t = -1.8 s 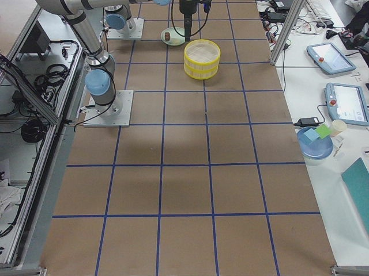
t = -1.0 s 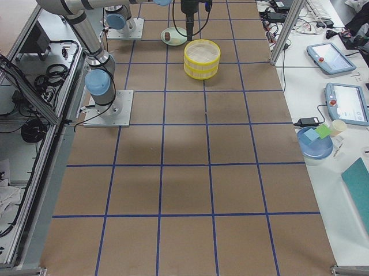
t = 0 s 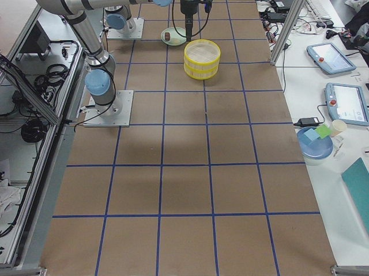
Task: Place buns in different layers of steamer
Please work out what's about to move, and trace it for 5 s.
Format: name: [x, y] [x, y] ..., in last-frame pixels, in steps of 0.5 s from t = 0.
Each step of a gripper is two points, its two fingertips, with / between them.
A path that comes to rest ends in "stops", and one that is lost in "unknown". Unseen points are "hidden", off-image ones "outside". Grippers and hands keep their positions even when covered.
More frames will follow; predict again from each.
yellow upper steamer layer: [202, 55] [202, 55] [202, 55] [202, 55] [202, 55] [199, 54] [197, 54] [193, 50] [189, 45] stops
robot's left gripper: outside [183, 1]/[183, 8] [180, 13]/[178, 19] [176, 23]/[175, 29] [177, 30]/[176, 35] [176, 34]/[175, 39] [176, 37]/[175, 42] [177, 39]/[177, 41] [182, 37]/[182, 37] [189, 29]/[189, 29] [199, 33]/[199, 33]
robot's right gripper: [189, 31]/[189, 42] [191, 32]/[191, 43] [206, 47]/[207, 57] [205, 61]/[206, 70] [203, 65]/[204, 71] [200, 66]/[201, 67] [198, 64]/[198, 65] [191, 59]/[191, 60] [187, 57]/[187, 58] stops

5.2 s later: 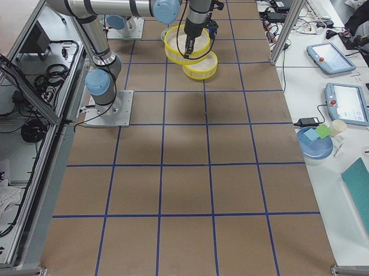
yellow upper steamer layer: [187, 44] [187, 44] [187, 45] [188, 45] [189, 46] [198, 49] [203, 52] [201, 54] stops
robot's left gripper: [202, 35]/[203, 35] [206, 40]/[206, 40] [206, 46]/[206, 46] [205, 47]/[206, 47] [204, 39]/[207, 41] [201, 25]/[203, 30] [192, 20]/[193, 26] [181, 26]/[180, 32] [175, 29]/[175, 35] [174, 31]/[173, 38] [172, 33]/[171, 39]
robot's right gripper: [186, 57]/[186, 59] [186, 57]/[186, 59] [186, 57]/[186, 59] [186, 58]/[186, 59] [189, 59]/[189, 60] [202, 64]/[202, 65] [204, 61]/[204, 62] [202, 64]/[203, 64] stops

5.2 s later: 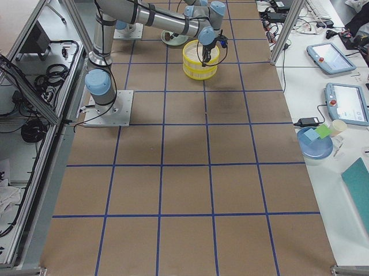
brown bun: [167, 36] [167, 36] [170, 35] [174, 33] [180, 30] [189, 23] [199, 24] [207, 32] [207, 41] [207, 51] [208, 56]
robot's left gripper: [171, 33]/[171, 39] [170, 33]/[169, 39] [169, 35]/[168, 39] [171, 36]/[171, 37] [180, 31]/[180, 32] [190, 21]/[190, 22] [203, 24]/[203, 24] [207, 31]/[207, 31] [203, 37]/[204, 37] [205, 26]/[207, 29] [202, 8]/[204, 15]
robot's right gripper: [203, 66]/[204, 67] [204, 60]/[205, 66] [203, 40]/[204, 49] [193, 29]/[193, 40] [195, 27]/[195, 38] [200, 25]/[201, 35] [201, 24]/[201, 35] [202, 26]/[202, 37] [205, 31]/[204, 43] stops

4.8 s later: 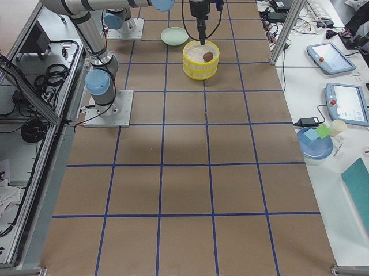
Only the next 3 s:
robot's left gripper: [205, 17]/[207, 22] outside/[199, 6] outside outside stops
robot's right gripper: [202, 34]/[203, 45] [204, 32]/[205, 43] [211, 30]/[213, 42] stops

